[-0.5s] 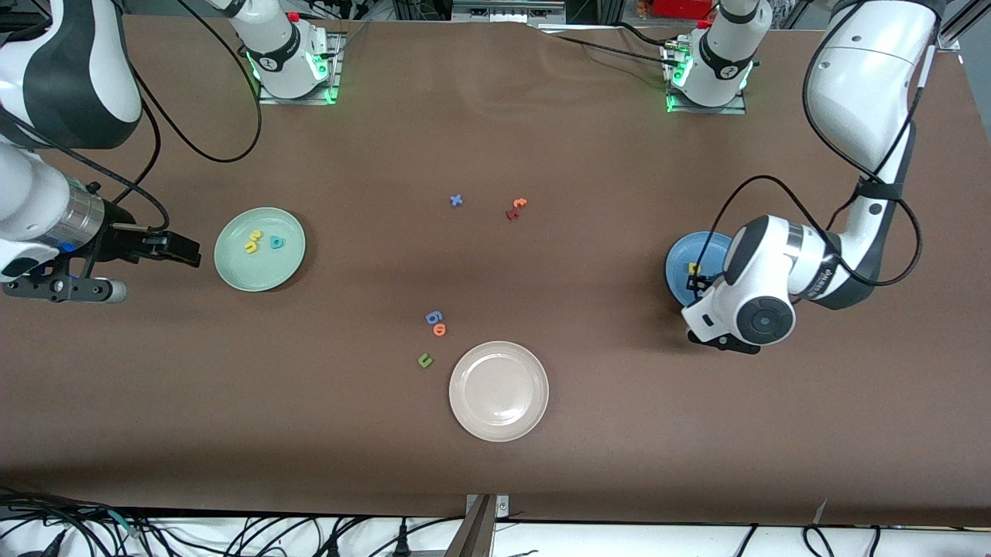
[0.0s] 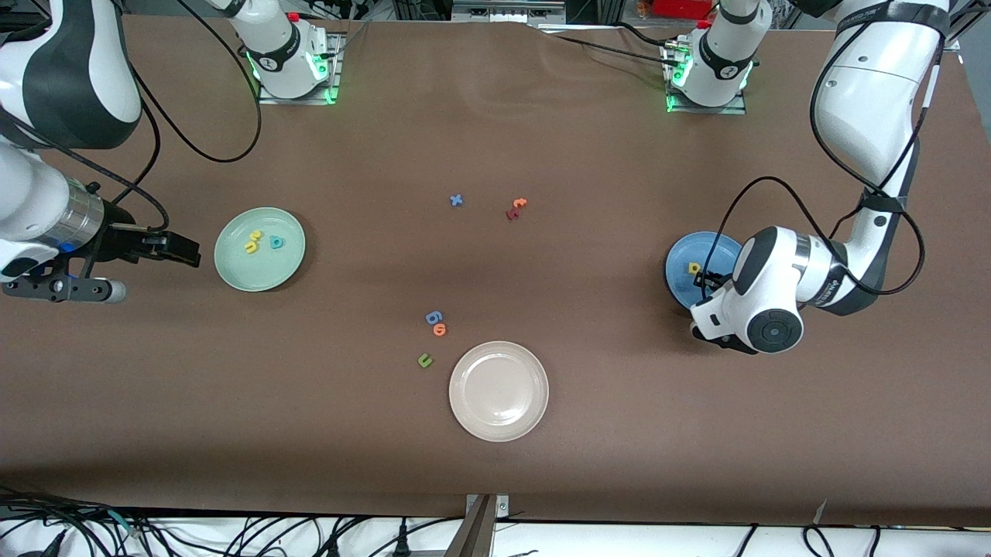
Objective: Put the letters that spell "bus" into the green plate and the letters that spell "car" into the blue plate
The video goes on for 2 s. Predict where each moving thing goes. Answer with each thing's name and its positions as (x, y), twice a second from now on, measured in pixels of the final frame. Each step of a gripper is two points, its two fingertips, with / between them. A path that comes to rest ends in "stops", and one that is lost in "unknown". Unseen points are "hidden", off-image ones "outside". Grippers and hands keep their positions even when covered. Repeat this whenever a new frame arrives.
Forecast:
robot's left gripper: (710, 274)/(733, 281) (745, 279)/(793, 288) (791, 250)/(848, 255) (825, 217)/(887, 218) (836, 209)/(899, 210)

